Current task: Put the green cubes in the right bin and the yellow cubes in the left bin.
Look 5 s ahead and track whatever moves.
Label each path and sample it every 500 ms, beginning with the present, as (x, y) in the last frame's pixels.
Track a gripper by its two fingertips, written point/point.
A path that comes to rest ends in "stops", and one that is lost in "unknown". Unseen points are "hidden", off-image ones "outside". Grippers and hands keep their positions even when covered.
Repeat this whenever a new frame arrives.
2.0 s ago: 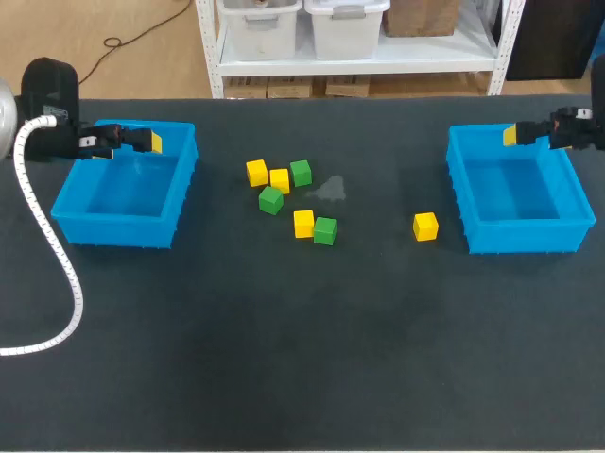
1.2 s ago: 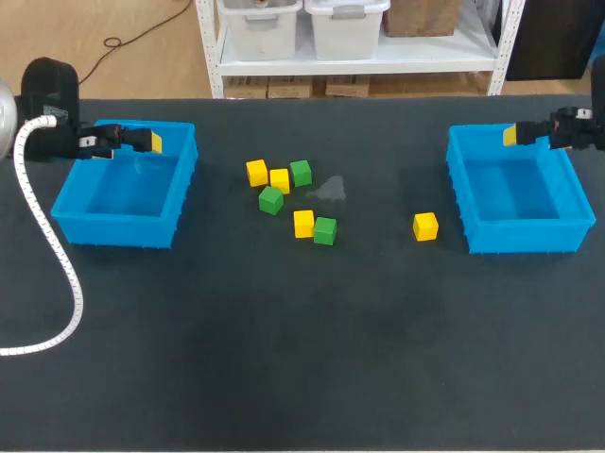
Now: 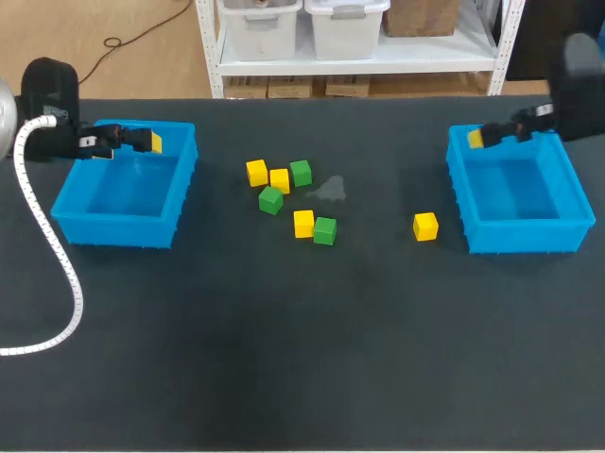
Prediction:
green cube: (325, 231) (325, 231) (325, 231) (325, 231) (325, 231) hidden (334, 226) (410, 142) (546, 126) (524, 160) (502, 184)
robot's right gripper: (472, 142)/(513, 130) (397, 183)/(430, 151) (360, 209)/(384, 168) (338, 232)/(360, 191) (330, 249)/(351, 207) (320, 248)/(341, 207) (326, 231)/(336, 214) (397, 148)/(413, 134) (530, 131)/(553, 125) (511, 163)/(534, 160) (469, 139)/(524, 130)

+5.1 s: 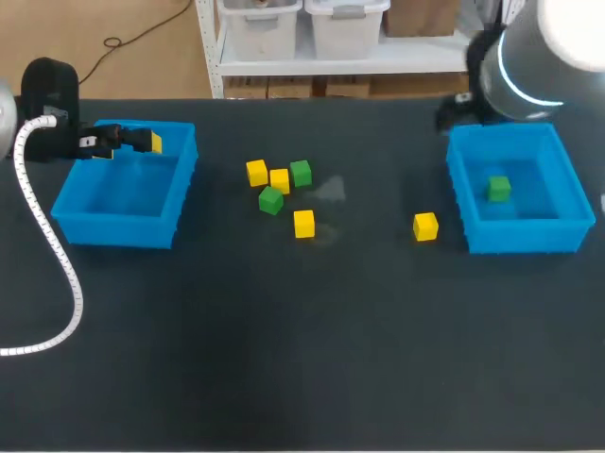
robot's right gripper: (450, 127)/(506, 115) (336, 160)/(385, 135) (285, 211)/(321, 173) (268, 229)/(300, 192) (261, 234)/(290, 196) (259, 235)/(285, 195) (255, 233)/(280, 191) (256, 229)/(273, 202) (258, 225)/(267, 211) (261, 203)/(270, 188) (355, 121)/(370, 109)

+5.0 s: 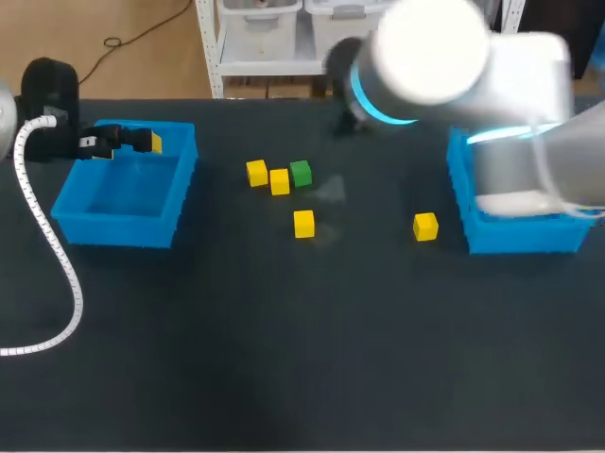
robot's right gripper: (355, 121)/(370, 109) (483, 125)/(502, 119) (494, 153)/(520, 145) (464, 111)/(516, 79) (403, 100)/(436, 49) (358, 130)/(365, 70) (336, 167)/(323, 111) (316, 157)/(304, 104) (310, 153)/(302, 101) (311, 150)/(301, 101) (309, 139)/(299, 92)

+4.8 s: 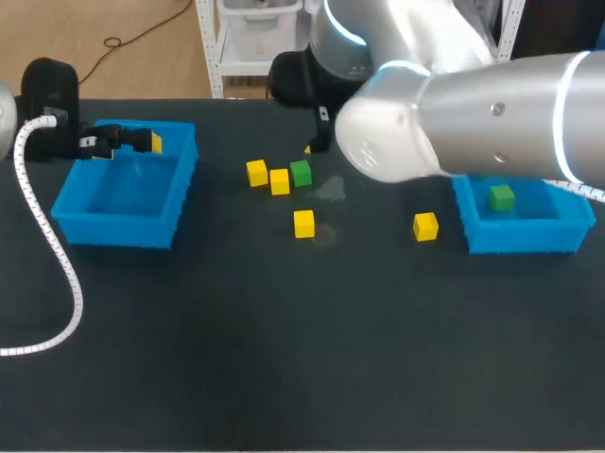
green cube: (301, 173) (301, 173) (301, 173) (300, 171) (298, 160) (296, 149) (360, 88) (452, 88) (479, 123) (487, 164) (488, 186)
robot's right gripper: (311, 147)/(301, 99) (301, 143)/(291, 101) (303, 154)/(293, 115) (306, 174)/(296, 136) (303, 174)/(299, 151) (296, 151)/(296, 137) (357, 83)/(361, 72) (460, 89)/(464, 84) (496, 125)/(502, 123) (496, 135)/(503, 130) (485, 134)/(501, 123)

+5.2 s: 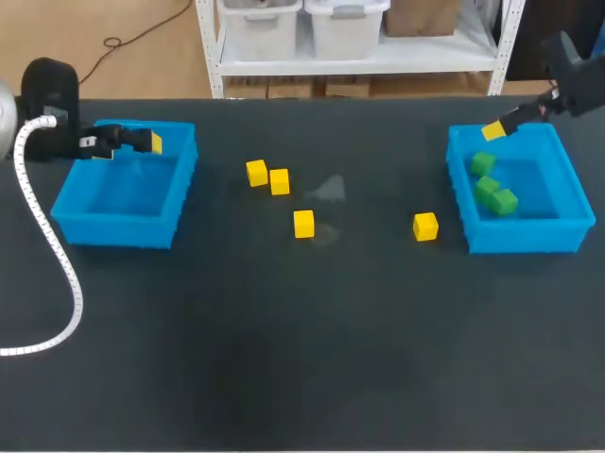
yellow cube: (303, 224) (303, 224) (303, 224) (303, 224) (303, 224) (301, 220) (294, 209) (287, 199) (233, 199) (168, 202) (115, 204)
robot's left gripper: (112, 154)/(157, 148) (129, 151)/(174, 151) (244, 134)/(284, 153) (288, 166)/(310, 195) (296, 194)/(310, 224) (290, 208)/(308, 240) (291, 202)/(307, 224) (288, 203)/(296, 213) (230, 145)/(243, 152) (120, 153)/(138, 156) (123, 139)/(170, 151)

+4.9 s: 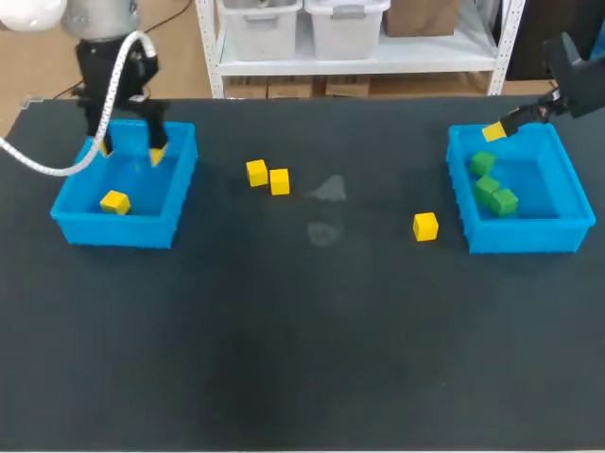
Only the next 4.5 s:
yellow cube: (280, 181) (280, 181) (280, 181) (280, 181) (280, 181) (280, 181) (280, 182) (281, 183) (279, 147) (208, 115)
robot's left gripper: (110, 155)/(152, 162) (199, 126)/(246, 139) (249, 150)/(295, 160) (264, 161)/(307, 175) (253, 148)/(280, 178) (263, 157)/(276, 189) (273, 161)/(284, 194) (279, 179)/(283, 197) (277, 151)/(282, 163) (203, 105)/(214, 116)

